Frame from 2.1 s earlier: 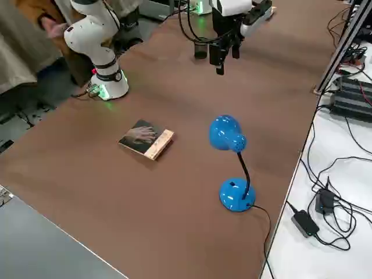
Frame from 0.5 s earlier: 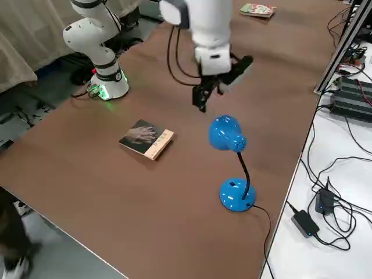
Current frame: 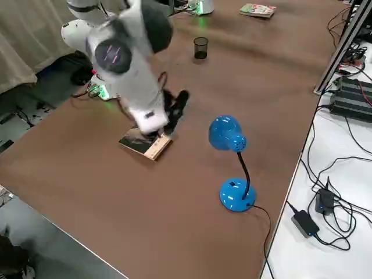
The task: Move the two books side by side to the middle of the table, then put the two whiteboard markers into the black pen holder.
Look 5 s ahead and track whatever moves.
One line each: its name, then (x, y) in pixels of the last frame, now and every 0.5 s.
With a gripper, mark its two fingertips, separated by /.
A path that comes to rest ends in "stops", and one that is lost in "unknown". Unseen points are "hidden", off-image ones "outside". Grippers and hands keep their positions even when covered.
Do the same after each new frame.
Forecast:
dark book with hands on cover: (146, 139) (146, 139) (146, 139) (147, 139) (147, 139) (146, 135) (145, 129) (142, 114) (134, 84) (126, 53) hidden
colorful book with green band: (257, 10) (257, 10) (257, 10) (257, 11) (257, 11) (258, 10) (261, 9) (264, 7) (268, 4) (272, 1) (272, 8)
robot's left gripper: outside (274, 1)/(275, 5) (271, 4)/(273, 10) (271, 6)/(272, 12) (270, 7)/(272, 12) (270, 10)/(271, 11) (273, 6)/(273, 8) outside/(280, 1) outside outside (296, 1)/(296, 3)
robot's right gripper: (160, 135)/(171, 111) (156, 162)/(157, 141) (156, 167)/(156, 149) (154, 160)/(153, 143) (158, 153)/(156, 138) (162, 146)/(161, 140) (163, 144)/(163, 141) (153, 130)/(153, 127) (133, 106)/(133, 102) (140, 59)/(141, 55) (186, 25)/(188, 20)

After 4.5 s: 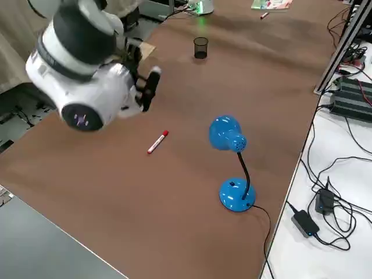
dark book with hands on cover: (126, 53) hidden hidden hidden hidden hidden (242, 63) (242, 66) (242, 69) (241, 71) (240, 78)
colorful book with green band: (272, 1) (272, 8) (272, 16) (260, 30) (252, 52) (251, 57) (249, 63) stops
robot's left gripper: outside (296, 1)/(296, 3) (292, 12)/(292, 15) (283, 27)/(283, 29) (275, 46)/(274, 48) (276, 52)/(276, 55) (271, 56)/(271, 58) (270, 50)/(270, 59) (282, 39)/(283, 45) (287, 30)/(289, 33) (290, 20)/(294, 20)
robot's right gripper: (140, 59)/(141, 55) (186, 25)/(188, 20) (244, 13)/(246, 8) (276, 10)/(278, 7) (277, 37)/(279, 34) (265, 60)/(267, 57) (255, 75)/(256, 73) (256, 78)/(257, 76) (252, 82)/(253, 79) (252, 83)/(253, 81) (251, 88)/(256, 78)

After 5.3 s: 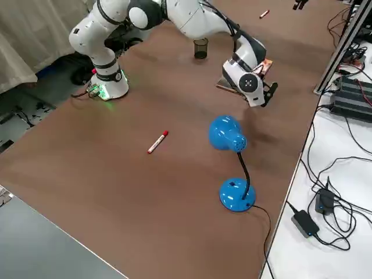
robot's left gripper: (295, 9)/(300, 8) outside outside outside outside outside outside outside outside (274, 7)/(265, 4) (271, 11)/(263, 9)
robot's right gripper: (252, 96)/(260, 81) (244, 115)/(251, 98) (238, 101)/(241, 82) (219, 87)/(218, 72) (201, 102)/(195, 87) (194, 113)/(183, 100) (198, 118)/(184, 108) (200, 117)/(184, 109) (191, 128)/(174, 120) (175, 139)/(159, 132) (168, 143)/(154, 135)

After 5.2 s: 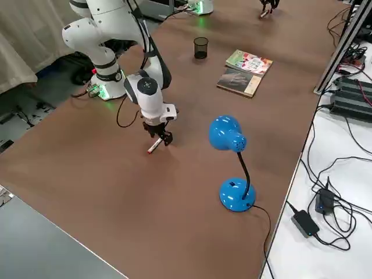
red-capped whiteboard marker: (158, 142) (160, 142) (162, 142) (163, 135) (162, 120) hidden hidden hidden hidden hidden hidden
red-capped whiteboard marker: (264, 14) (268, 10) (271, 7) (268, 5) (256, 6) (245, 8) (234, 10) (220, 16) hidden hidden hidden
robot's left gripper: (270, 12)/(263, 10) (268, 11)/(266, 11) (278, 5)/(276, 4) (280, 3)/(278, 2) (266, 4)/(264, 3) outside (244, 7)/(244, 6) (233, 13)/(233, 11) (217, 28)/(218, 26) (220, 37)/(221, 34) (218, 37)/(218, 34)
robot's right gripper: (167, 144)/(154, 136) (166, 143)/(158, 138) (163, 141)/(160, 139) (168, 138)/(165, 136) (167, 120)/(163, 117) (168, 100)/(164, 98) (170, 79)/(166, 76) (183, 54)/(178, 52) (192, 42)/(188, 40) (197, 39)/(193, 37) (197, 38)/(193, 36)

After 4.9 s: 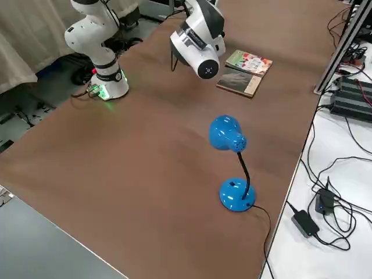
red-capped whiteboard marker: hidden hidden hidden hidden hidden hidden (208, 26) (205, 28) (203, 32) (202, 37) (201, 41)
robot's left gripper: (218, 37)/(219, 34) (216, 39)/(218, 32) (224, 31)/(227, 22) (258, 6)/outside outside outside outside outside outside stops
robot's right gripper: (197, 38)/(193, 36) (198, 37)/(194, 35) (203, 31)/(199, 29) (207, 25)/(203, 24) (214, 17)/(211, 16) (211, 23)/(208, 23) (207, 27)/(203, 27) (205, 28)/(202, 28) (205, 30)/(201, 29) (205, 32)/(200, 32) (209, 31)/(199, 30)

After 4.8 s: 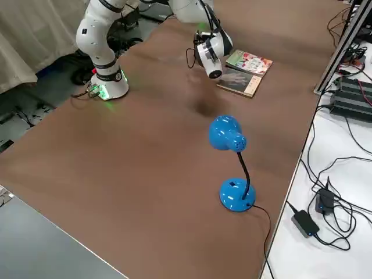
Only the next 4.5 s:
robot's right gripper: (207, 33)/(198, 32) (217, 32)/(206, 30) (228, 34)/(214, 31) (234, 48)/(221, 39) (230, 67)/(222, 47) (223, 76)/(222, 57) (216, 72)/(223, 56) (215, 62)/(224, 47) (210, 63)/(222, 48) (209, 63)/(222, 49)

